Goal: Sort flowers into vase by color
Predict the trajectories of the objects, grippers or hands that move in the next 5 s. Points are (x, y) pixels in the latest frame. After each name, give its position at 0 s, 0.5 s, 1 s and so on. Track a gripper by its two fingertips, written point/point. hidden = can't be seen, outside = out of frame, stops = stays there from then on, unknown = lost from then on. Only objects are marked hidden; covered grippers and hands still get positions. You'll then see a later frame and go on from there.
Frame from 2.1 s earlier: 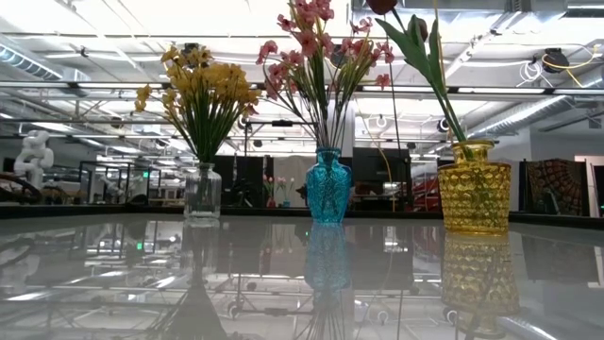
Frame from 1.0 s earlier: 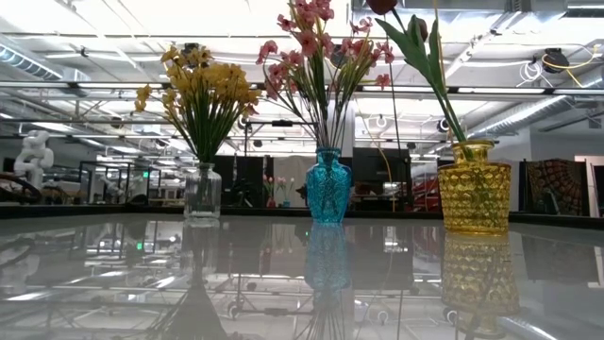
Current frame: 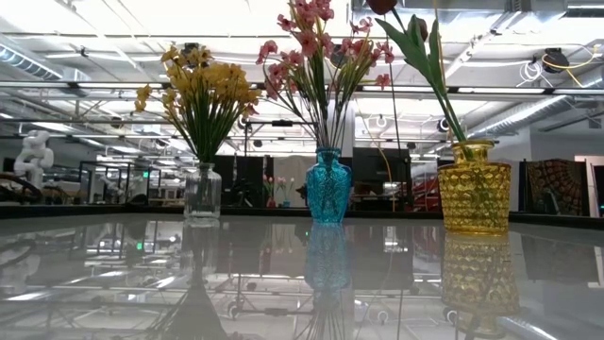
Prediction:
red tulip with green leaves: hidden (481, 24) (483, 38) (486, 55) (492, 64) (499, 70) (505, 76) stops
robot's right gripper: outside outside (477, 10)/(477, 10) (479, 35)/(479, 35) (479, 53)/(481, 58) (480, 56)/(486, 76) (530, 9)/(512, 48) (534, 46)/(516, 81) (559, 77)/(535, 101) (544, 63)/(529, 72) (564, 28)/(564, 28)

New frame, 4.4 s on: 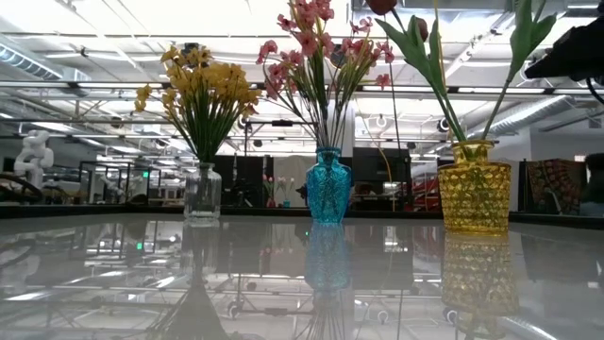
robot's left gripper: outside outside outside outside outside outside outside outside outside outside (261, 9)/outside
robot's right gripper: (549, 58)/(527, 74) (543, 53)/(542, 53) outside outside outside (508, 14)/(508, 14) (500, 57)/(500, 57) (498, 78)/(498, 78) (501, 79)/(501, 79) (484, 76)/(484, 76) (477, 82)/(477, 82)

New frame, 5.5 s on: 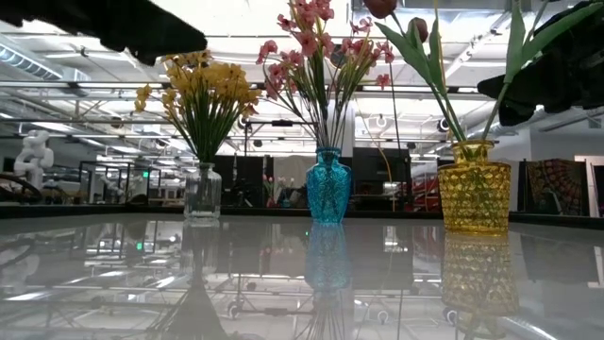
robot's left gripper: (207, 41)/(203, 35) (175, 55)/(174, 54) (168, 48)/(167, 48) (165, 51)/(164, 51) (157, 55)/(157, 55) (142, 70)/(142, 70) (139, 73)/(139, 73) (146, 77)/(146, 77) (146, 78)/(146, 78) (147, 80)/(147, 80) (150, 82)/(148, 81)

